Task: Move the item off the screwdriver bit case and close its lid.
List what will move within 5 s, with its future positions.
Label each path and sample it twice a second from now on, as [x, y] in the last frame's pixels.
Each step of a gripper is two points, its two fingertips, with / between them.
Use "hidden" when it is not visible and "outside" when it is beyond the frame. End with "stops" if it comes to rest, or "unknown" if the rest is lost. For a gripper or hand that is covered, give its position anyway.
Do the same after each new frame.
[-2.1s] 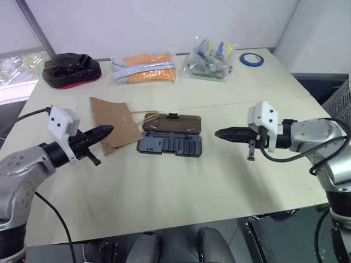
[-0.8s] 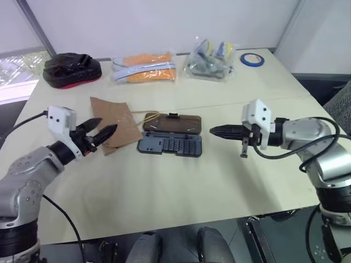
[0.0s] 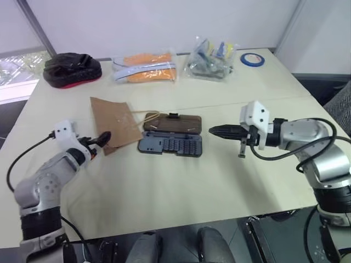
brown paper bag: [116, 125] [116, 124] [103, 125] [41, 138] [34, 149] stops
left gripper: [97, 138]/[110, 133] [109, 137]/[120, 131] [97, 137]/[100, 136] [40, 149]/[43, 147] [24, 152]/[38, 143] [22, 131]/[48, 117] [78, 117]/[103, 116] [113, 117]/[134, 124] [112, 119]/[133, 126] [111, 122]/[131, 129] [106, 120]/[128, 126]
right gripper: [208, 131]/[209, 129] [207, 131]/[208, 129] [207, 131]/[207, 130] [202, 133]/[203, 131] [200, 135]/[201, 133] [199, 135]/[199, 133] [196, 116]/[201, 111] [194, 108]/[199, 99] [192, 116]/[194, 103] [190, 124]/[190, 107] [192, 126]/[191, 110]

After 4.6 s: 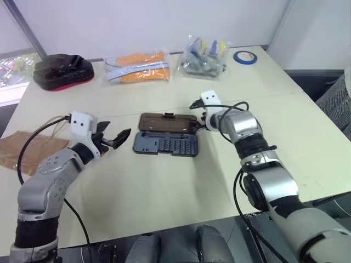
screwdriver bit case with hinged lid: [167, 135] [172, 142] [178, 150] [183, 156] stops
left gripper: [110, 122]/[131, 129] [106, 119]/[127, 126] [101, 117]/[123, 123] [98, 115]/[121, 121] [103, 116]/[126, 122] [121, 120]/[137, 126] [139, 125]/[148, 130] [159, 135]/[160, 138] [166, 155]/[167, 157] [172, 171]/[173, 173] [172, 171]/[173, 173]
right gripper: [190, 124]/[190, 107] [193, 127]/[192, 111] [196, 130]/[194, 114] [199, 133]/[195, 118] [197, 136]/[195, 122] [196, 127]/[200, 111] [194, 118]/[205, 101] [192, 111]/[209, 92] [189, 117]/[203, 98] [187, 124]/[197, 106] [186, 134]/[194, 117]

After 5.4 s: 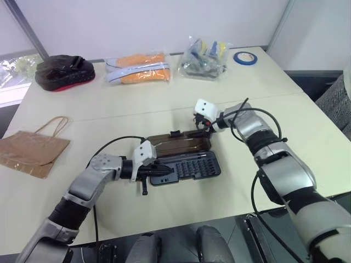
screwdriver bit case with hinged lid: [183, 157] [181, 157] [181, 157] [181, 157] [179, 152] [177, 146] [173, 149] [173, 150] [174, 152] [175, 154] [177, 160]
left gripper: [172, 170]/[173, 172] [169, 167]/[170, 169] [169, 167]/[170, 168] [168, 165]/[170, 167] [163, 155]/[164, 157] [156, 140]/[157, 142] [133, 114]/[134, 116] [147, 129]/[149, 131] [152, 128]/[153, 130] [154, 130]/[154, 132] [155, 149]/[157, 151]
right gripper: [186, 136]/[194, 120] [188, 131]/[192, 127] [188, 137]/[191, 125] [188, 137]/[190, 129] [191, 133]/[192, 129] [194, 131]/[195, 128] [187, 124]/[187, 122] [186, 123]/[185, 121] [200, 123]/[201, 111] [215, 121]/[219, 100] [216, 123]/[222, 103]

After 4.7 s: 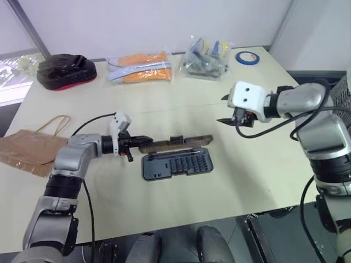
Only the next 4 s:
left gripper: [152, 139]/[153, 141] [159, 158]/[160, 160] [162, 157]/[163, 159] [167, 146]/[168, 148] [179, 141]/[180, 143] [185, 144]/[186, 146] [182, 143]/[183, 145] [173, 138]/[174, 139] [162, 129]/[163, 131]
right gripper: [216, 120]/[221, 99] [216, 125]/[222, 106] [200, 159]/[204, 144] [184, 175]/[186, 169] [176, 177]/[177, 175] [175, 178]/[176, 175] [177, 178]/[178, 175] [193, 174]/[194, 171] [207, 165]/[207, 162]

